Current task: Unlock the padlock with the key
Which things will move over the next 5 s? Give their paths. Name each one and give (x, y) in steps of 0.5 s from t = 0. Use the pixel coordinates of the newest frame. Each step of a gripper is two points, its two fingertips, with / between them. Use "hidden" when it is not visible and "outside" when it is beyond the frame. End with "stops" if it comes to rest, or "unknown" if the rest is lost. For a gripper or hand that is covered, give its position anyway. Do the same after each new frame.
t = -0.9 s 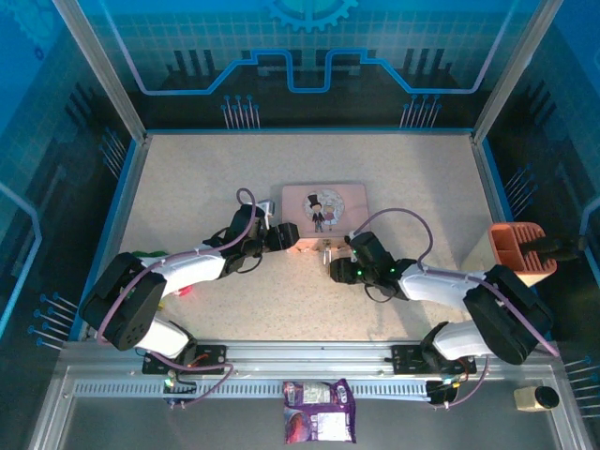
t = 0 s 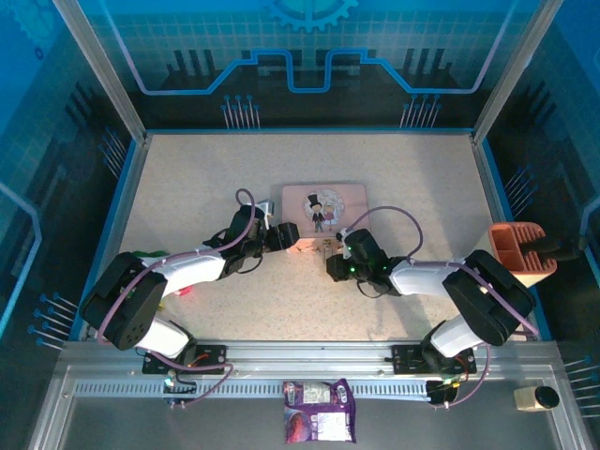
pink tin box: (325, 217) (330, 215) (332, 212) stops
brass padlock: (328, 255) (334, 253) (335, 251) (336, 249) (341, 242) (347, 238) (353, 241) (358, 243) (356, 261) (349, 281) (345, 289)
robot's left gripper: (280, 235)/(297, 232) (289, 242)/(306, 238) (292, 243)/(308, 238) (292, 245)/(308, 240) (294, 242)/(311, 236) (294, 242)/(311, 236) (292, 242)/(309, 236) (279, 240)/(297, 235) (248, 236)/(269, 235) (224, 245)/(253, 247) (222, 249)/(251, 252)
robot's right gripper: (329, 264)/(332, 264) (330, 261)/(333, 262) (333, 254)/(335, 255) (334, 249)/(336, 251) (339, 243)/(340, 245) (346, 234)/(347, 236) (358, 237)/(359, 239) (358, 233)/(360, 235) (356, 258)/(359, 258) (347, 286)/(350, 285) (344, 294)/(347, 293)

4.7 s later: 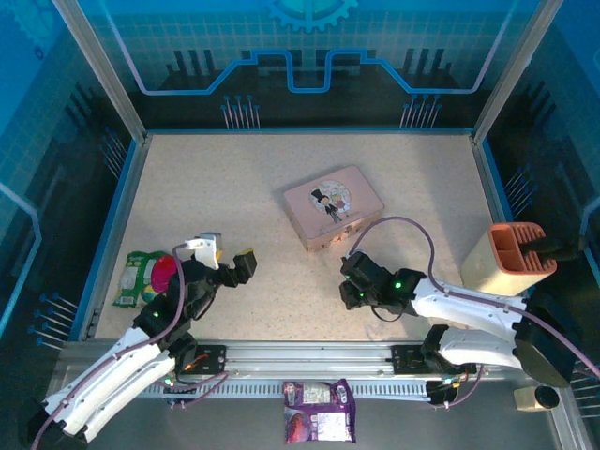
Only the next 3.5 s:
robot's left gripper: (222, 247)/(251, 250) (223, 250)/(251, 253) (222, 248)/(253, 251) (219, 214)/(254, 212) (207, 208)/(242, 212) (201, 206)/(234, 211) (193, 209)/(225, 208) (194, 209)/(226, 208)
robot's right gripper: (346, 290)/(349, 289) (343, 296)/(348, 295) (340, 292)/(360, 287) (359, 238)/(395, 227) (387, 231)/(422, 222) (379, 224)/(411, 213) (391, 209)/(423, 206) (391, 209)/(424, 207)

